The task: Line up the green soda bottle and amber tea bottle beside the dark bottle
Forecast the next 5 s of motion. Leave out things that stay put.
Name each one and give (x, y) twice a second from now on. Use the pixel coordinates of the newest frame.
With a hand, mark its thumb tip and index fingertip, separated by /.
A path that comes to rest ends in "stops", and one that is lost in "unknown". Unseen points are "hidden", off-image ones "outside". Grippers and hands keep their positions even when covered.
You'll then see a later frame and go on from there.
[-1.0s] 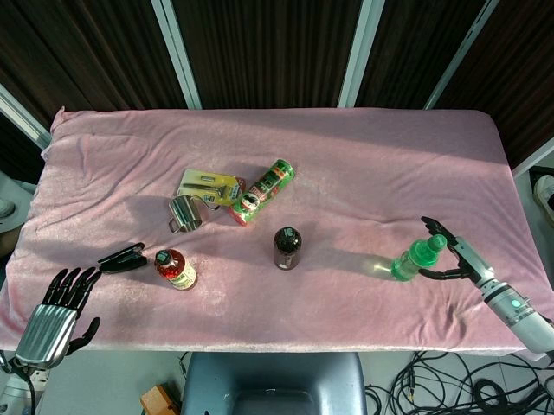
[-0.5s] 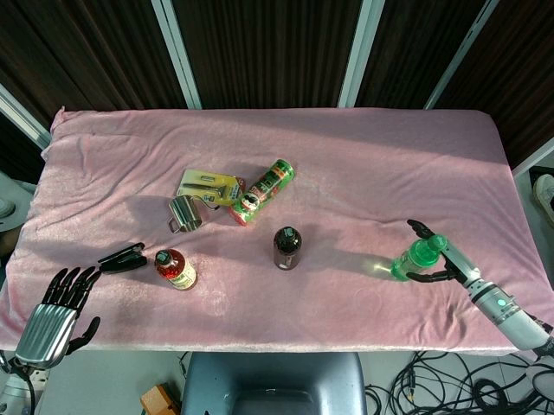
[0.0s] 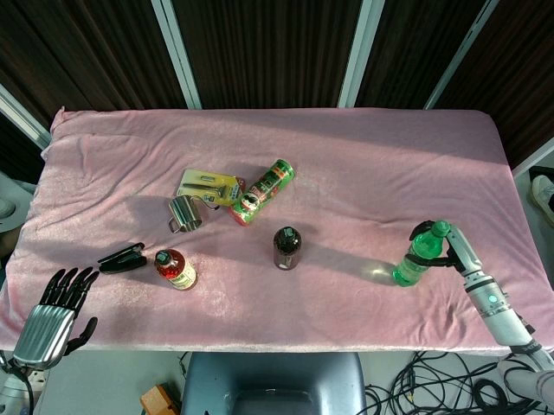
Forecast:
green soda bottle: (420, 255) (403, 237) (353, 225) (327, 230) (327, 236) (322, 242) stops
left robot hand: (95, 318)/(99, 272) (94, 318)/(96, 272) (94, 317)/(97, 271) (95, 319)/(99, 274) (97, 320)/(101, 275) (98, 320)/(102, 275) (98, 320)/(102, 275) (99, 319)/(103, 273) (126, 304)/(122, 250) (150, 290)/(142, 237) (174, 285)/(168, 235)
right robot hand: (406, 255)/(410, 239) (387, 239)/(395, 221) (336, 229)/(345, 207) (310, 233)/(319, 213) (309, 242)/(317, 220) (303, 247)/(311, 227) (305, 252)/(312, 230) (323, 266)/(328, 202) (390, 314)/(405, 255) (415, 342)/(429, 284) (415, 347)/(425, 287)

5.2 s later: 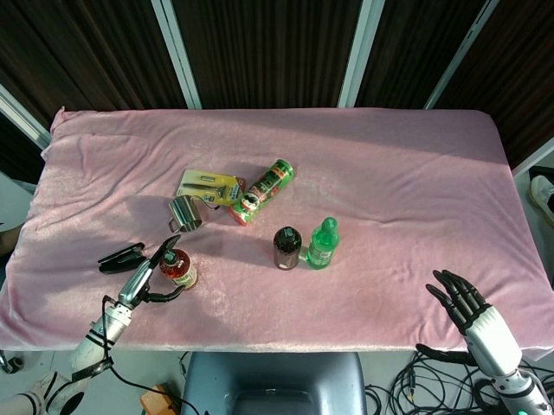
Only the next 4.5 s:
amber tea bottle: (178, 269) (179, 261) (196, 247) (236, 243) (256, 246) (263, 246) (261, 245) stops
left robot hand: (184, 286)/(180, 236) (189, 273)/(189, 243) (207, 257)/(202, 227) (246, 254)/(241, 223) (265, 257)/(257, 224) (271, 257)/(262, 223) (270, 255)/(267, 219) (267, 257)/(265, 212) (194, 267)/(191, 220) (103, 279)/(101, 232)
right robot hand: (416, 346)/(426, 285) (417, 350)/(424, 287) (414, 352)/(419, 288) (415, 350)/(418, 286) (419, 350)/(421, 285) (418, 353)/(419, 287) (416, 353)/(418, 287) (415, 353)/(415, 288) (435, 337)/(445, 275) (460, 318)/(482, 259)

